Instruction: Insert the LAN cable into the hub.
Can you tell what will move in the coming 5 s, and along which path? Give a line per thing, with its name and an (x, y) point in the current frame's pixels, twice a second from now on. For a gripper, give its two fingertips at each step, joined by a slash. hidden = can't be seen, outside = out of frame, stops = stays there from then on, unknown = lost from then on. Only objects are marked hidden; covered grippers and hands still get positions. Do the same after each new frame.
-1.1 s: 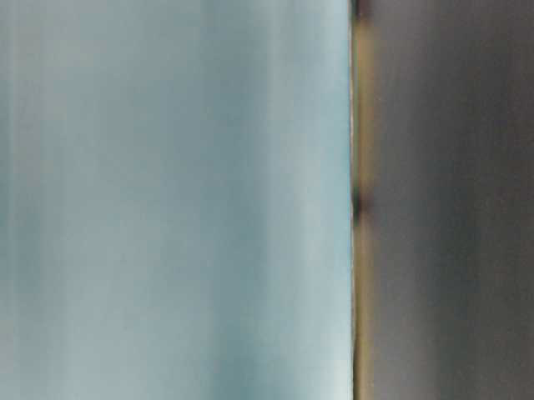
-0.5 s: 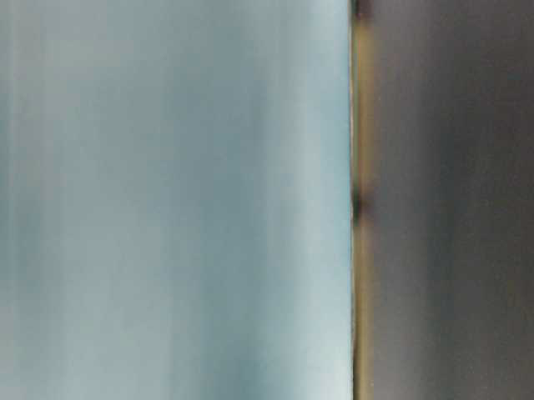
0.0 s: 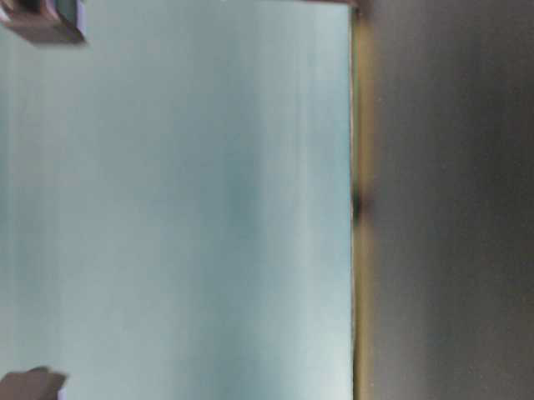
grey USB hub: hidden hidden hidden hidden hidden hidden (495, 352) (490, 354) (465, 346) (446, 316) (447, 310)
blue LAN cable: hidden hidden hidden hidden hidden hidden hidden hidden (523, 143) (510, 162) (506, 170)
left gripper: outside outside (464, 381)/(468, 391) (532, 353)/(532, 371) (532, 350)/(532, 372) (515, 346)/(526, 366) (489, 346)/(516, 362) (484, 350)/(511, 370) (457, 342)/(483, 363) (439, 305)/(466, 325) (440, 296)/(468, 317)
right gripper: outside (356, 45)/(380, 19) (339, 62)/(359, 37) (336, 55)/(352, 28) (342, 50)/(360, 23) (389, 56)/(420, 27) (487, 88)/(517, 58) (532, 111)/(532, 90) (532, 109)/(532, 104) (520, 143)/(532, 142) (518, 154)/(532, 154)

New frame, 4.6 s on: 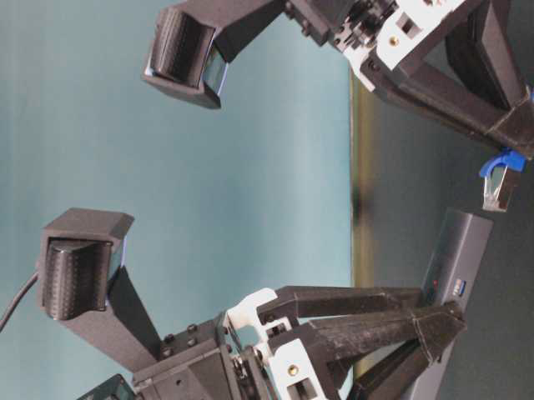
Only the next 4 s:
grey USB hub: (442, 309) (448, 310) (453, 311) (459, 310) (463, 306) (467, 307) (471, 310) (472, 307) (481, 310)
blue LAN cable: (506, 167) (506, 170) (506, 174) (507, 175) (507, 170) (508, 147) (511, 121) (504, 113) (511, 118)
left gripper: (436, 297)/(463, 317) (441, 296)/(469, 317) (447, 295)/(474, 317) (453, 295)/(479, 316) (460, 286)/(485, 305) (464, 284)/(489, 303) (468, 283)/(492, 304) (468, 278)/(492, 297) (477, 284)/(504, 306)
right gripper: (517, 151)/(532, 150) (518, 155)/(532, 155) (519, 159)/(532, 160) (519, 161)/(532, 161) (516, 161)/(531, 162) (512, 163)/(527, 164) (507, 167)/(522, 167) (500, 163)/(515, 165) (461, 140)/(499, 135)

